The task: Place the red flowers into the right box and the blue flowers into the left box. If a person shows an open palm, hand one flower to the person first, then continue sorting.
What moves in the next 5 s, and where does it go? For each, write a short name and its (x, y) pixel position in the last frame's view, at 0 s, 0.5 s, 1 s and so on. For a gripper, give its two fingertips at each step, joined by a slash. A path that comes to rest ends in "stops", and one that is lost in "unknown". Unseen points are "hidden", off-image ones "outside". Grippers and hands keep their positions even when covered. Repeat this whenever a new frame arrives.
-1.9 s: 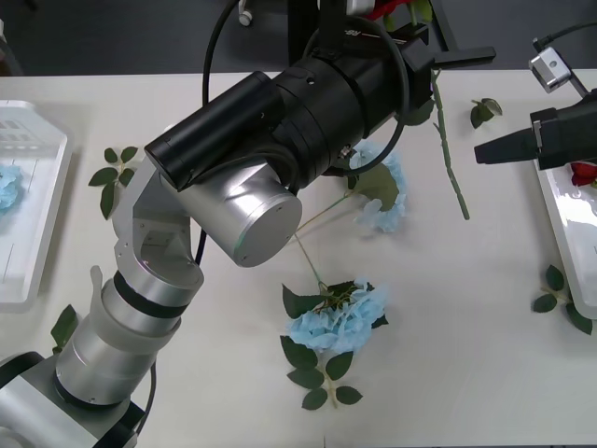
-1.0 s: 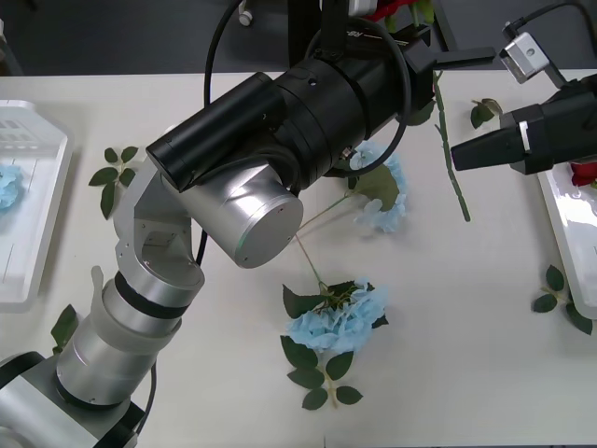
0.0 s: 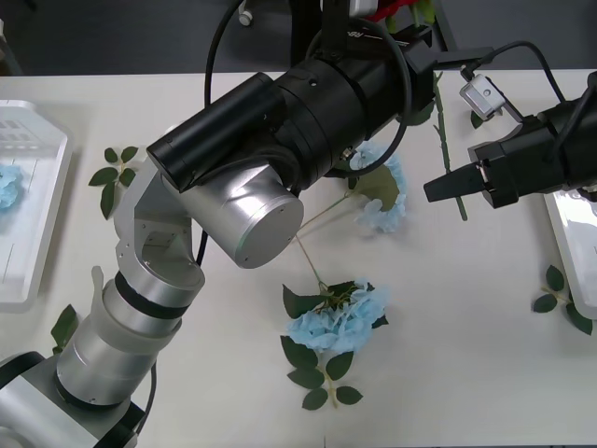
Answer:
red rose: (425, 91) (429, 88) (469, 60) (471, 36) hidden hidden hidden hidden hidden hidden hidden
left gripper: (439, 57)/(434, 56) (463, 45)/(424, 64) (472, 40)/(420, 67) (472, 40)/(420, 67) (472, 40)/(420, 67) (472, 40)/(420, 67) (471, 41)/(419, 68) (466, 45)/(414, 70) (460, 49)/(410, 73) (417, 85)/(375, 102) (337, 162)/(309, 166)
right gripper: (424, 191)/(431, 191) (428, 188)/(435, 188) (448, 145)/(454, 146) (434, 88)/(440, 90) (396, 51)/(401, 54) (361, 22)/(367, 25) (362, 28)/(368, 31) (376, 62)/(382, 64) (389, 96)/(396, 98) (403, 130)/(414, 132) (410, 159)/(439, 172)

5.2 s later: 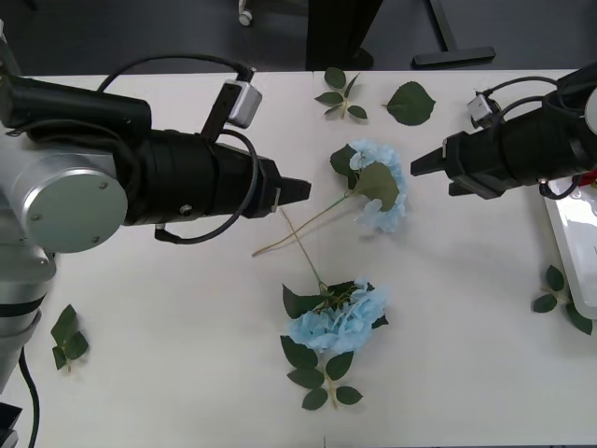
blue hydrangea: (360, 189) (360, 189) (360, 189) (360, 189) (354, 184) (339, 171) (323, 158) (221, 109) (30, 84) hidden hidden
left gripper: (311, 190)/(285, 191) (311, 212)/(285, 192) (342, 215)/(315, 189) (360, 228)/(330, 197) (350, 223)/(323, 195) (324, 201)/(306, 182) (298, 179)/(290, 170) (237, 139)/(232, 134) outside outside outside
right gripper: (410, 169)/(450, 189) (419, 163)/(456, 199) (424, 163)/(462, 198) (454, 164)/(489, 184) (496, 170)/(522, 162) (512, 173)/(532, 148) (528, 175)/(541, 135) (533, 177)/(542, 130) (529, 177)/(536, 129) (521, 177)/(525, 128) (517, 177)/(520, 127)

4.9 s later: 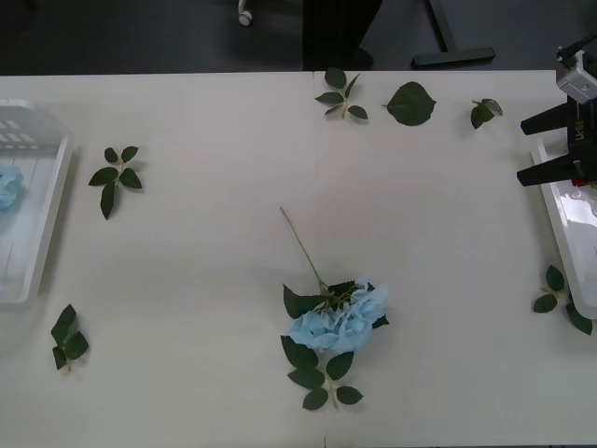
left gripper: outside outside outside outside (32, 211)/(23, 178) (115, 213)/(128, 171) (183, 220)/(219, 192) (241, 252)/(281, 227) (286, 270)/(327, 245) (291, 272)/(333, 248) (289, 278)/(331, 255)

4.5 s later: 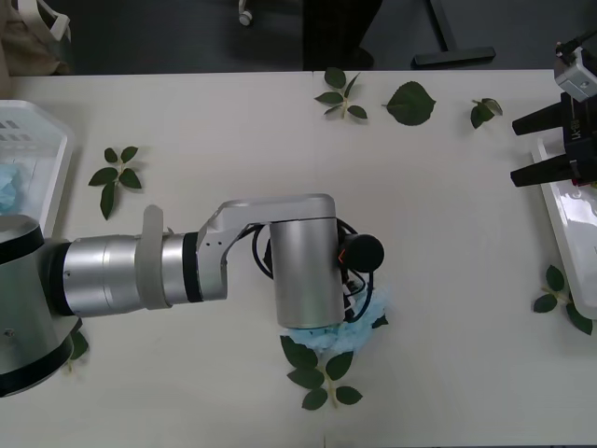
left gripper: (291, 272)/(333, 248) (289, 278)/(331, 255) (287, 285)/(330, 261) (289, 289)/(332, 265) (297, 288)/(339, 264) (309, 272)/(328, 254) (321, 253)/(313, 243) (334, 234)/(298, 232) (339, 238)/(295, 246) (334, 246)/(289, 263) (330, 254)/(286, 274)

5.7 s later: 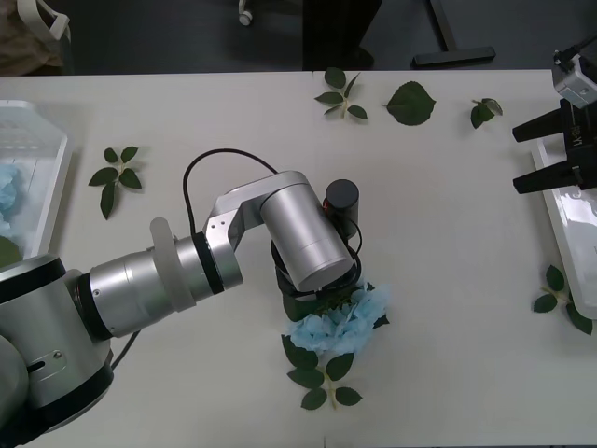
blue hydrangea: (334, 306) (334, 306) (334, 306) (325, 310) (315, 292) (305, 241) (265, 184) (104, 103) (7, 133) hidden hidden
green leaf sprig: (320, 372) (320, 372) (320, 372) (315, 379) (312, 385) stops
left gripper: (333, 261)/(290, 283) (330, 263)/(288, 283) (327, 264)/(289, 283) (316, 268)/(297, 278) (298, 257)/(292, 260) (271, 220)/(266, 224) (216, 180)/(212, 185) (46, 130)/(44, 137) outside outside outside

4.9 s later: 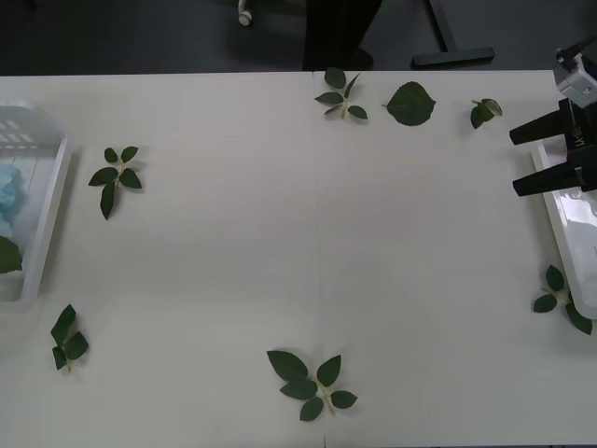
blue hydrangea: (5, 229) (5, 229) (5, 236) (6, 243) (7, 246) hidden hidden hidden hidden hidden hidden
left gripper: outside outside outside outside outside outside outside (134, 244)/(112, 210) (156, 266)/(162, 225) (154, 261)/(162, 217) (156, 249)/(160, 206)

